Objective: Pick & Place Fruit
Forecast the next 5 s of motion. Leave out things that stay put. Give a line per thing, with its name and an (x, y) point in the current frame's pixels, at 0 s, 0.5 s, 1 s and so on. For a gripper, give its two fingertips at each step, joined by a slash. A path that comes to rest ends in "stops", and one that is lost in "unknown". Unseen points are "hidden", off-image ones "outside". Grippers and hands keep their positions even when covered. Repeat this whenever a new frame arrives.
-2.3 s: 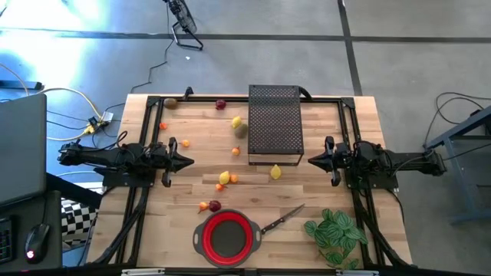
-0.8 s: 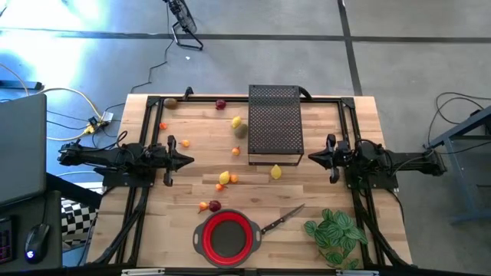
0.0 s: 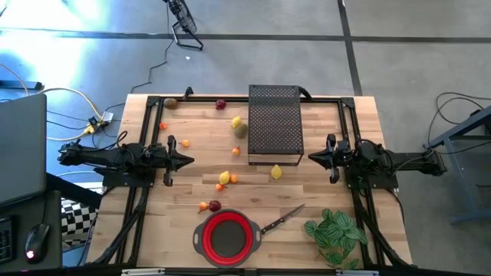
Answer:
robot's right gripper: (309, 156)/(309, 156) (310, 154)/(310, 154) (314, 147)/(314, 147) (309, 144)/(309, 144) (287, 151)/(287, 151) (276, 157)/(276, 157) (269, 183)/(269, 183) (270, 196)/(270, 196) (275, 206)/(273, 194) (278, 218)/(276, 203) (279, 222)/(276, 208)

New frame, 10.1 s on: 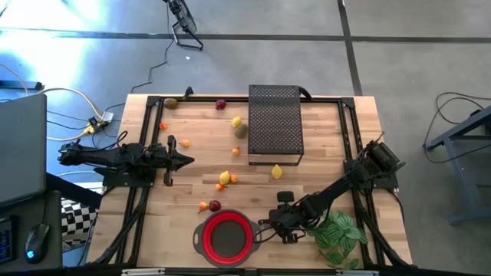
knife with dark handle: (281, 223) (281, 223) (281, 223) (281, 221) (280, 212) (279, 197) (278, 181) (276, 155) (276, 111) (272, 93) (271, 91)
robot's right gripper: (279, 223)/(279, 218) (279, 222)/(279, 219) (279, 222)/(279, 219) (279, 220)/(279, 217) (278, 212)/(278, 209) (278, 195)/(278, 192) (276, 179)/(276, 176) (267, 155)/(268, 151) (272, 104)/(273, 102) (267, 93)/(268, 91) (266, 81)/(267, 79)

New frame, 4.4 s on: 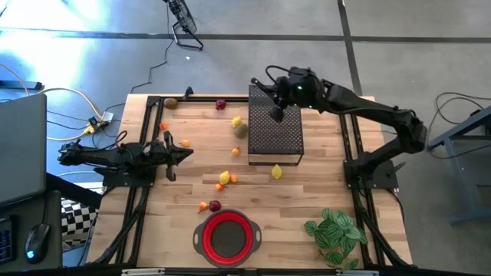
robot's right gripper: (268, 94)/(269, 92) (266, 80)/(267, 78) (268, 89)/(268, 87) (270, 94)/(271, 92) (271, 95)/(272, 94) (271, 97)/(272, 95) (270, 98)/(272, 95) (272, 94)/(275, 88) (275, 105)/(277, 101) (269, 126)/(269, 126) (268, 142)/(268, 142)

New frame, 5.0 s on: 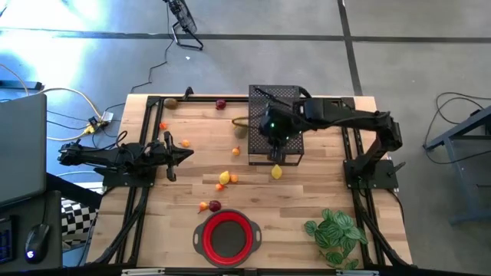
robot's left gripper: (194, 153)/(194, 153) (194, 154)/(194, 154) (194, 154)/(194, 154) (194, 154)/(194, 154) (194, 154)/(194, 154) (194, 153)/(194, 153) (194, 159)/(194, 159) (203, 162)/(203, 162) (210, 183)/(210, 183) (206, 189)/(206, 189) (208, 182)/(208, 182)
robot's right gripper: (268, 142)/(268, 142) (266, 159)/(266, 159) (270, 171)/(270, 171) (274, 177)/(274, 177) (277, 169)/(277, 169) (272, 170)/(272, 170) (268, 161)/(268, 161) (266, 158)/(266, 158) (266, 159)/(266, 159) (269, 161)/(269, 161) (281, 155)/(281, 155)

